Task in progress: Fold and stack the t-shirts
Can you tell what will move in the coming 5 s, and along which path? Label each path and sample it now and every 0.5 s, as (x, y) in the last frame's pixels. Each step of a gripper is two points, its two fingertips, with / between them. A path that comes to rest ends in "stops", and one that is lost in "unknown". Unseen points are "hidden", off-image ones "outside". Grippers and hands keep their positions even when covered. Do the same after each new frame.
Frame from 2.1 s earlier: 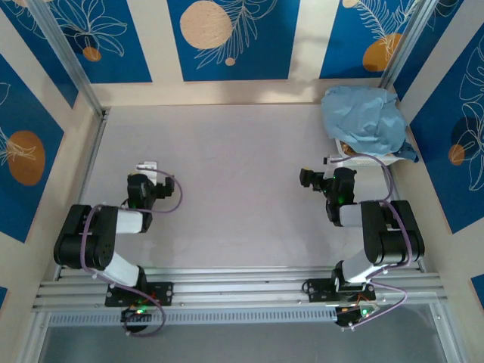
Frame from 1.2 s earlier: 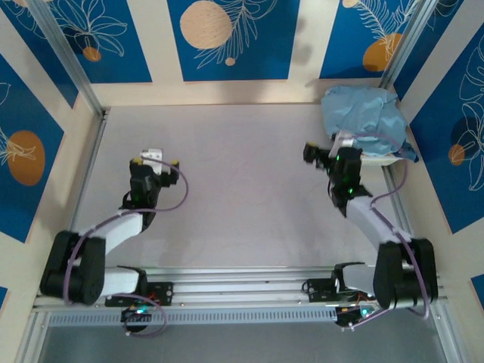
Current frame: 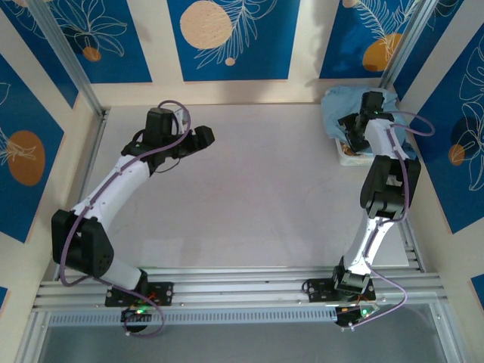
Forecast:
light blue t-shirt: (363, 119) (360, 116) (321, 112) (250, 151) (217, 178) (216, 177) (215, 174) (214, 172) (215, 175) (218, 180) (257, 190)
robot's left gripper: (198, 145)/(214, 137) (201, 142)/(212, 136) (192, 144)/(204, 139) (167, 147)/(182, 140) (180, 205)/(194, 199) (194, 240)/(208, 236) (184, 212)/(184, 212) (149, 204)/(149, 204) (148, 204)/(148, 204) (138, 200)/(138, 200) (136, 186)/(136, 186)
robot's right gripper: (344, 127)/(352, 145) (343, 120)/(343, 120) (327, 46)/(328, 47) (206, 103)/(206, 104) (208, 144)/(221, 150) (274, 147)/(286, 156) (293, 153)/(304, 161) (287, 166)/(297, 173) (285, 170)/(285, 170) (289, 159)/(290, 159) (300, 109)/(301, 110)

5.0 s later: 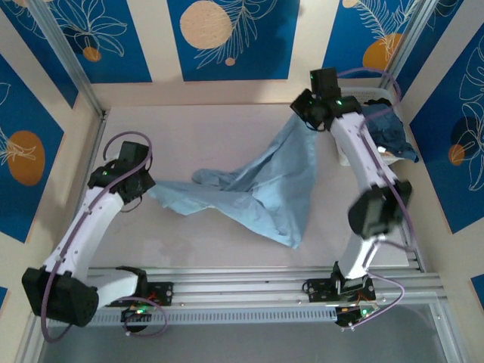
light blue t-shirt: (257, 190) (248, 184) (250, 181) (250, 181) (246, 178) (228, 149) (216, 126) (216, 139) (212, 142) (209, 144) (217, 154)
robot's left gripper: (136, 186)/(136, 186) (145, 191)/(145, 191) (149, 195)/(149, 195) (151, 195)/(151, 195) (153, 191)/(153, 191) (137, 124)/(137, 124) (87, 79)/(87, 79) (119, 50)/(119, 50) (76, 17)/(76, 17) (164, 200)/(164, 200) (175, 222)/(175, 222)
robot's right gripper: (300, 109)/(300, 109) (288, 149)/(299, 158) (288, 225)/(303, 237) (285, 228)/(296, 237) (284, 208)/(285, 208) (305, 111)/(305, 111) (333, 85)/(334, 85) (299, 64)/(299, 64) (325, 22)/(326, 23) (295, 150)/(295, 150) (311, 187)/(312, 187)

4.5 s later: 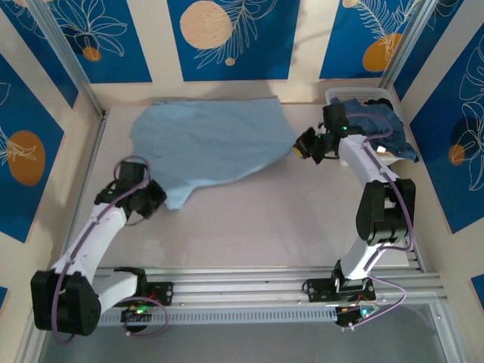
light blue t-shirt: (209, 144) (217, 154) (224, 164) (227, 171) (226, 178) (225, 182) (225, 182) (225, 182) (225, 183) (231, 181) (229, 171)
robot's left gripper: (164, 198)/(164, 198) (175, 221)/(176, 221) (167, 228)/(167, 228) (160, 234)/(160, 234) (153, 241)/(153, 241) (154, 242)/(154, 242) (154, 241)/(155, 241) (154, 240)/(154, 240) (149, 238)/(149, 238) (162, 201)/(162, 201) (162, 169)/(162, 169)
robot's right gripper: (295, 149)/(296, 149) (311, 186)/(311, 187) (318, 210)/(319, 210) (320, 210)/(321, 210) (313, 219)/(325, 229) (318, 234)/(326, 242) (313, 231)/(320, 239) (314, 234)/(318, 239) (318, 233)/(319, 233) (317, 224)/(317, 224) (316, 197)/(316, 198)

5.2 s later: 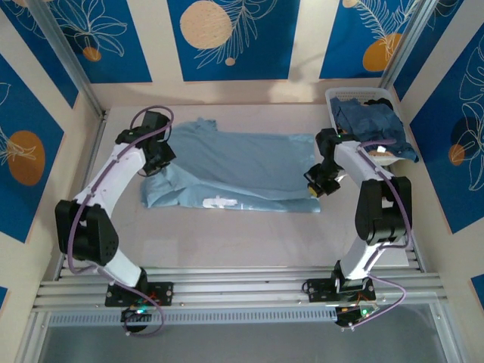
light blue t-shirt: (228, 170) (228, 168) (228, 168) (228, 168) (228, 168) (228, 178) (229, 184) (229, 188) stops
robot's left gripper: (161, 163)/(161, 163) (163, 157)/(163, 157) (142, 167)/(158, 160) (141, 208)/(152, 198) (146, 195)/(146, 195) (140, 204)/(140, 204) (132, 222)/(142, 213) (173, 217)/(181, 206) (180, 211)/(181, 209) (185, 194)/(185, 194) (202, 182)/(202, 182)
robot's right gripper: (314, 194)/(315, 194) (311, 183)/(312, 184) (313, 177)/(324, 189) (311, 201)/(321, 213) (312, 205)/(315, 209) (319, 209)/(319, 210) (318, 217)/(328, 226) (273, 188)/(284, 196) (269, 185)/(280, 193) (270, 185)/(280, 193) (273, 188)/(283, 196)

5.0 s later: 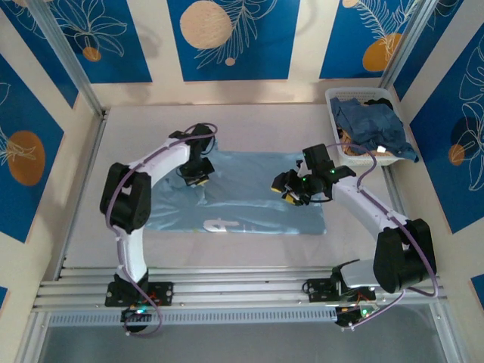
robot's left gripper: (203, 182)/(203, 182) (209, 174)/(215, 174) (192, 178)/(195, 177) (183, 182)/(185, 181) (177, 162)/(180, 161) (160, 188)/(168, 186) (143, 216)/(149, 213) (129, 211)/(138, 208) (147, 225)/(153, 222) (139, 222)/(143, 220) (143, 201)/(149, 197)
robot's right gripper: (273, 188)/(283, 196) (275, 191)/(284, 199) (276, 191)/(285, 200) (277, 191)/(286, 199) (281, 190)/(290, 199) (304, 198)/(310, 206) (306, 208)/(311, 213) (312, 207)/(316, 211) (302, 204)/(308, 208) (309, 215)/(315, 220) (304, 202)/(311, 206)

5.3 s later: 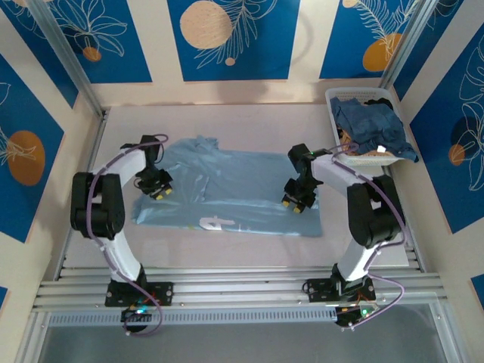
light blue t-shirt: (227, 190) (225, 194) (224, 197) stops
robot's left gripper: (162, 196)/(167, 193) (152, 214)/(159, 210) (174, 143)/(184, 138) (202, 143)/(211, 139) (202, 150)/(210, 145) (202, 148)/(202, 148) (190, 131)/(190, 131) (170, 128)/(170, 128) (163, 132)/(163, 132) (162, 137)/(162, 137) (142, 171)/(142, 171)
robot's right gripper: (288, 205)/(295, 209) (288, 218)/(295, 222) (288, 164)/(297, 170) (292, 156)/(301, 162) (293, 156)/(302, 162) (293, 154)/(302, 159) (293, 149)/(301, 155) (301, 152)/(309, 158) (303, 155)/(308, 158) (305, 155)/(306, 155) (311, 169)/(312, 170)

